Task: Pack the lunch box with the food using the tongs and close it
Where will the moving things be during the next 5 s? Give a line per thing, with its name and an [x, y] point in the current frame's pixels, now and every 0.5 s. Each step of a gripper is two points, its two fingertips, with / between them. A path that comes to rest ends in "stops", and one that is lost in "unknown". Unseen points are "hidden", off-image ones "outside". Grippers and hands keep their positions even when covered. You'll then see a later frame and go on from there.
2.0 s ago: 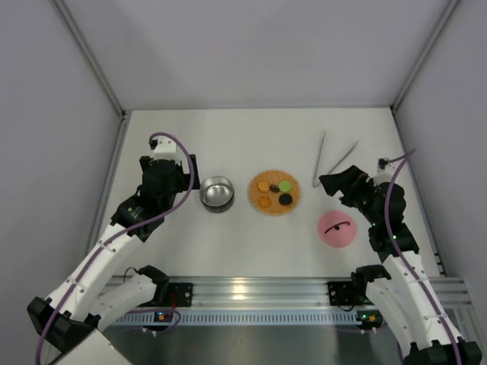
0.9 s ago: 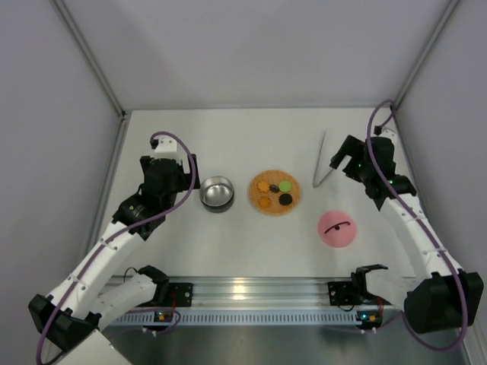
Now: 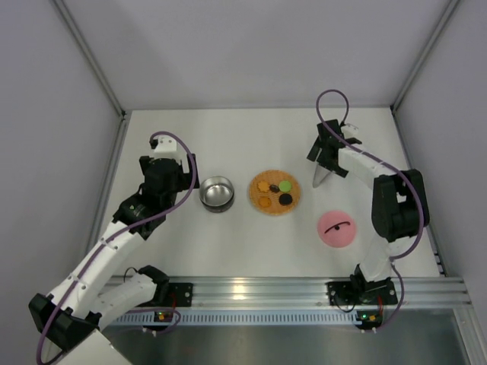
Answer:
metal tongs: [330, 160] [330, 160] [330, 160] [332, 161] [334, 163] [336, 152] [334, 155] [314, 165] [292, 180] [280, 196] [281, 200]
right gripper: [309, 158]/[344, 176] [307, 163]/[341, 179] [312, 163]/[343, 178] [316, 167]/[340, 178] [322, 172]/[340, 179] [327, 163]/[342, 171] [329, 166]/[343, 172] [313, 179]/[328, 178] [294, 194]/[308, 191] [285, 211]/[299, 206] [284, 216]/[299, 209]

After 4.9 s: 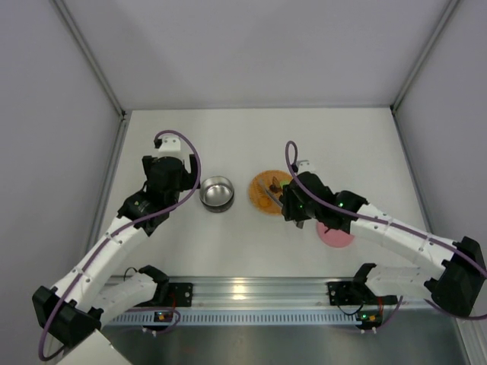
metal tongs: [282, 200] [277, 202] [276, 195] [275, 194] [276, 196] [277, 199] [277, 201] [277, 201] [277, 200] [271, 193] [241, 201]
orange flower-shaped cookie: [263, 186] [263, 186] [263, 186] [263, 186] [263, 186] [263, 186] [263, 186] [263, 186] [263, 185] [257, 175] [220, 182]
right gripper: [285, 215]/[300, 209] [280, 219]/[297, 212] [277, 213]/[295, 206] [277, 212]/[294, 205] [277, 213]/[295, 206] [278, 216]/[295, 209] [279, 217]/[295, 210] [279, 217]/[294, 210] [279, 216]/[294, 209] [276, 210]/[290, 205] [248, 220]/[262, 212]

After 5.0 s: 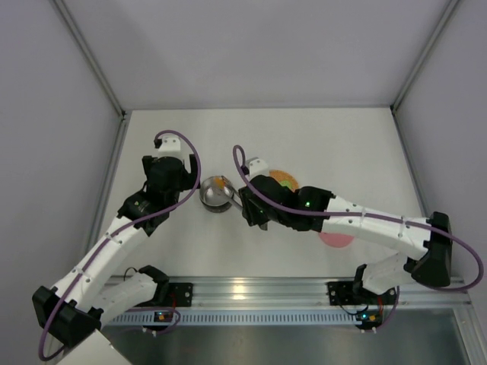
metal tongs: [240, 202] [240, 202] [255, 197] [292, 204] [287, 208] [284, 209] [281, 205] [273, 198] [252, 199] [237, 204] [251, 203]
orange flower-shaped cookie: [220, 182] [220, 200] stops
small dark brown food piece: hidden hidden hidden [276, 189] [276, 189] [275, 189] [271, 185] [259, 179] [236, 181] [220, 187] [218, 189]
right gripper: [248, 220]/[262, 212] [242, 223]/[261, 212] [258, 219]/[279, 208] [289, 226]/[308, 218] [287, 227]/[304, 220] [286, 227]/[301, 221] [283, 222]/[297, 217] [276, 216]/[290, 210] [257, 216]/[270, 210] [242, 221]/[256, 213] [253, 223]/[272, 213]

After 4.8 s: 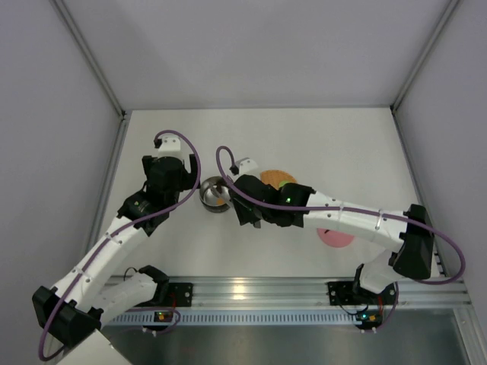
metal tongs: [237, 203] [274, 203] [292, 205] [292, 210] [291, 214] [291, 213] [291, 209] [267, 201] [247, 198] [231, 202] [256, 195]
black round cookie: hidden [285, 199] [285, 199] [285, 199] [285, 199] [285, 198] [284, 194] [257, 184] [242, 179] hidden [215, 198]
right gripper: [240, 221]/[258, 211] [273, 226]/[293, 216] [288, 230]/[310, 221] [288, 233]/[308, 226] [288, 236]/[306, 230] [289, 236]/[306, 230] [289, 233]/[306, 227] [268, 222]/[284, 216] [248, 218]/[264, 211] [232, 221]/[249, 213] [255, 219]/[276, 210]

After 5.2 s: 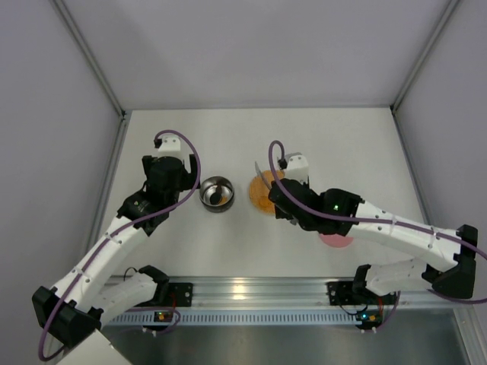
metal tongs: [279, 189] [291, 200] [291, 202] [290, 202] [290, 204] [283, 198] [258, 192] [235, 201] [253, 196] [273, 207] [278, 217]
green round cookie: hidden [285, 186] [285, 186] [285, 186] [284, 186] hidden [246, 174] [221, 185] [225, 188] stops
right gripper: [277, 217]/[300, 208] [284, 223]/[307, 217] [285, 224]/[305, 219] [283, 224]/[302, 220] [284, 224]/[301, 219] [282, 218]/[298, 213] [261, 212]/[277, 205] [236, 221]/[252, 212] [255, 220]/[276, 209] [274, 231]/[295, 222] [278, 238]/[298, 230]

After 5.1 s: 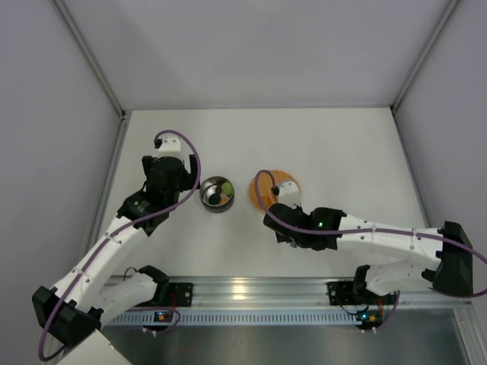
metal tongs: [278, 219] [278, 221] [278, 219] [276, 211] [269, 197] [247, 192] [232, 199] [242, 191] [268, 170] [336, 152] [335, 160]
orange round cookie: [265, 202] [265, 202] [265, 200] [263, 192] [255, 179] [233, 177] [219, 188] [219, 194] stops
right gripper: [278, 240]/[297, 232] [279, 240]/[295, 233] [281, 239]/[295, 233] [280, 231]/[294, 225] [273, 218]/[287, 212] [253, 211]/[267, 204] [237, 217]/[252, 208] [245, 210]/[263, 201] [269, 190]/[287, 184] [327, 162]/[345, 169] [323, 166]/[345, 174]

